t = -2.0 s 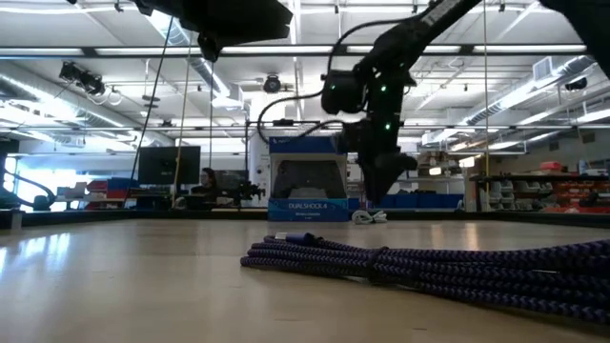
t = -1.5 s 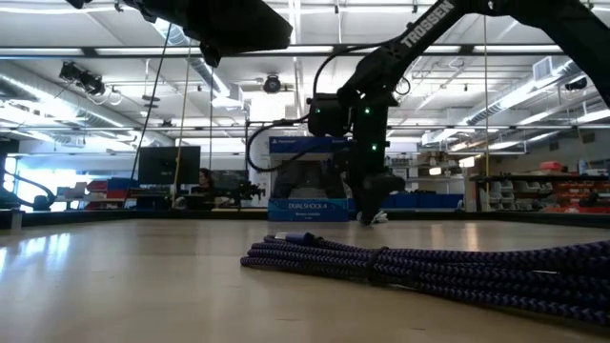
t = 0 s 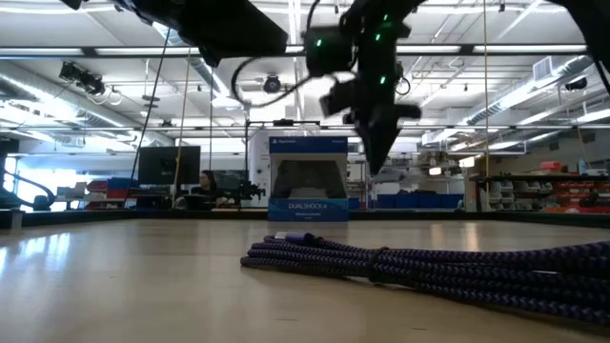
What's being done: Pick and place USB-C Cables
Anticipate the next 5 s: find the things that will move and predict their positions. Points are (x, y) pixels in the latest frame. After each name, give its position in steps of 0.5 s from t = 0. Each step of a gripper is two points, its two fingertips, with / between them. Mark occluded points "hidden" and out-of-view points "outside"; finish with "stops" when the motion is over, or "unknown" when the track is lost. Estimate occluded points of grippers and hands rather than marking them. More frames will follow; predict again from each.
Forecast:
white coiled cable: (394, 171) (492, 89) (570, 24) hidden hidden hidden hidden hidden hidden hidden hidden
robot's left gripper: (285, 49)/(287, 38) (280, 26)/(282, 15) (277, 33)/(279, 20) (277, 27)/(279, 9) outside outside outside (176, 5)/outside (62, 130)/(51, 113) outside outside
robot's right gripper: (372, 173)/(371, 172) (439, 95)/(437, 96) outside outside outside outside outside outside (554, 5)/(509, 47) (496, 24)/(465, 56) (487, 25)/(458, 55)

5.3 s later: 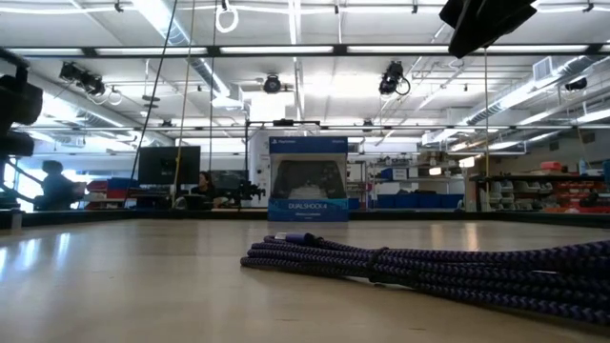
gray braided cable: hidden hidden hidden (172, 134) (315, 50) (358, 17) hidden hidden hidden hidden (347, 18)
robot's left gripper: outside outside outside (195, 149)/(194, 148) (339, 27)/(341, 22) outside outside outside outside outside outside
robot's right gripper: (487, 25)/(458, 55) (486, 23)/(456, 52) (483, 37)/(451, 59) outside/(457, 16) outside outside/(483, 5) (453, 46)/(449, 50) (409, 17)/(399, 31) (378, 34)/(371, 47) outside outside/(372, 14)

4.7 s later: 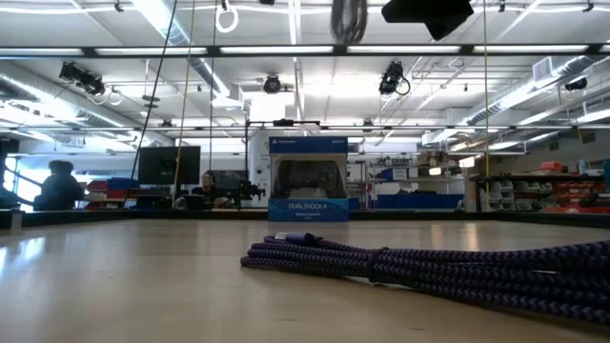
gray braided cable: (349, 15) (346, 19) (355, 24) (365, 27) (376, 29) (428, 27) (507, 22) (555, 15) (600, 44) hidden hidden
robot's right gripper: outside/(387, 15) outside/(365, 1) outside outside outside outside outside outside outside outside outside

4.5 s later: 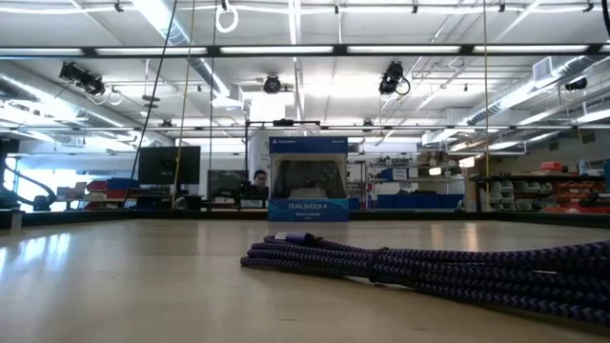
purple braided cable: (438, 272) (438, 272) (438, 272) (438, 272) (438, 272) (438, 274) (413, 261) (401, 248) (432, 237) (513, 172) (591, 91)
robot's right gripper: outside outside outside outside outside/(554, 145) outside/(510, 217) (547, 276)/(480, 272) (507, 279)/(477, 266) (526, 267)/(518, 263) (595, 126)/(592, 127) outside

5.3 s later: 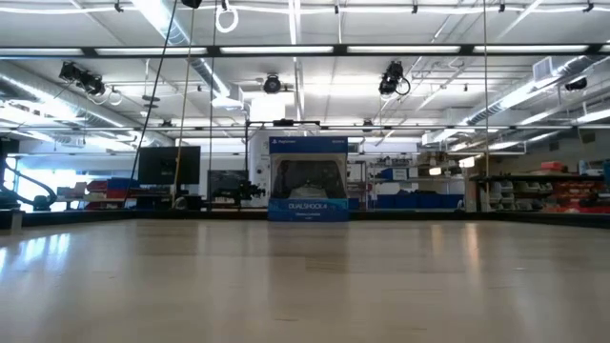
teal plastic bin: hidden hidden hidden hidden hidden hidden hidden (601, 194) (593, 202) stops

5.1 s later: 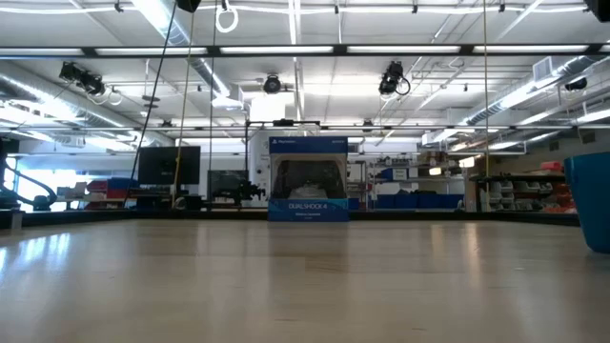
teal plastic bin: (591, 202) (591, 202) (589, 201) (581, 201) (559, 203) (515, 201) (478, 190) (442, 178) (388, 198) (354, 201) (334, 194)
robot's right gripper: outside outside outside outside outside (570, 201)/(569, 201) (441, 163)/(441, 163) (431, 163)/(431, 163) (365, 196)/(365, 196) (347, 196)/(346, 196) (323, 188)/(323, 188)

